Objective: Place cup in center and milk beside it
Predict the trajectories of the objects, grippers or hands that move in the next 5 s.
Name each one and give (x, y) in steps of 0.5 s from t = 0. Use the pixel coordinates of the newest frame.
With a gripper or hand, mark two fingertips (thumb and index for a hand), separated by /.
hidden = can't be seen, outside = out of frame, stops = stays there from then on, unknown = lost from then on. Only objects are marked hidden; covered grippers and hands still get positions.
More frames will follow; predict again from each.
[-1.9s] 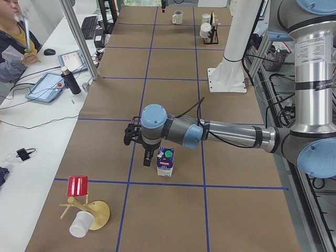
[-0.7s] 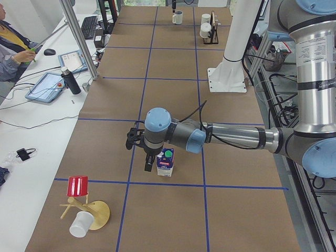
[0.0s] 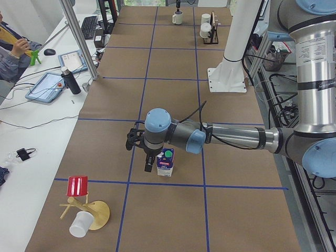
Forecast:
white mug with handle: (177, 18) (177, 18) (177, 18) (175, 18) (166, 23) (159, 31) (155, 47) (151, 63) (150, 69) stops
left gripper: (148, 172)/(149, 170) (148, 172)/(149, 170) (148, 171)/(149, 170) (148, 171)/(149, 170) (148, 171)/(149, 170) (148, 171)/(149, 170) (148, 171)/(149, 170) (148, 171)/(149, 170) (151, 167)/(153, 165) (156, 163)/(157, 160) (161, 161)/(162, 158)
right gripper: (177, 13)/(178, 12) (176, 13)/(177, 12) (176, 13)/(177, 11) (174, 14)/(175, 12) (166, 18)/(167, 17) (160, 26)/(160, 25) (156, 42)/(157, 40) (152, 58)/(153, 56) (150, 60)/(151, 58) (149, 57)/(150, 55) (149, 53)/(150, 51)
hand on the left: (26, 43)/(27, 40) (7, 21)/(4, 14) (4, 20)/(1, 13) (3, 21)/(1, 15) (5, 22)/(2, 14) (6, 22)/(2, 13) (6, 23)/(2, 14) (6, 23)/(2, 15) (16, 33)/(16, 29) (31, 42)/(35, 43) (47, 48)/(51, 50)

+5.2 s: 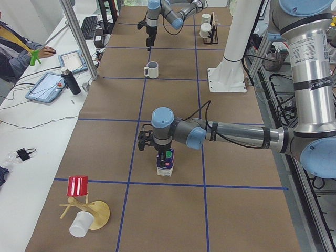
blue and white milk carton: (165, 162) (158, 139) (151, 116) (147, 93) (151, 77) (153, 70) stops
left gripper: (162, 161)/(163, 157) (155, 135)/(156, 132) (148, 110)/(149, 107) (144, 84)/(145, 81) (149, 68)/(149, 66) (151, 62)/(152, 59) (150, 67)/(151, 64) (149, 72)/(150, 69) (139, 98)/(142, 97) (125, 130)/(131, 132) (124, 142)/(130, 144)
right gripper: (149, 51)/(150, 50) (151, 44)/(152, 42) (154, 36)/(155, 34) (157, 29)/(158, 27) (159, 24)/(160, 23) (160, 21)/(161, 19) (160, 20)/(161, 19) (160, 20)/(161, 18) (161, 17)/(162, 15) (163, 13)/(164, 12) (163, 11)/(164, 9)
hand on the left: (51, 50)/(56, 52) (51, 50)/(56, 52) (51, 50)/(57, 52) (51, 50)/(57, 52) (51, 50)/(56, 52) (51, 50)/(56, 52) (51, 50)/(56, 52) (51, 50)/(56, 52) (48, 50)/(53, 52) (43, 49)/(50, 52) (34, 49)/(39, 51)
hand on the right: outside outside outside outside (58, 34)/(63, 34) (83, 21)/(90, 19) (85, 22)/(91, 19) (86, 22)/(93, 20) (69, 25)/(74, 26) (45, 30)/(49, 32) (41, 37)/(46, 39)

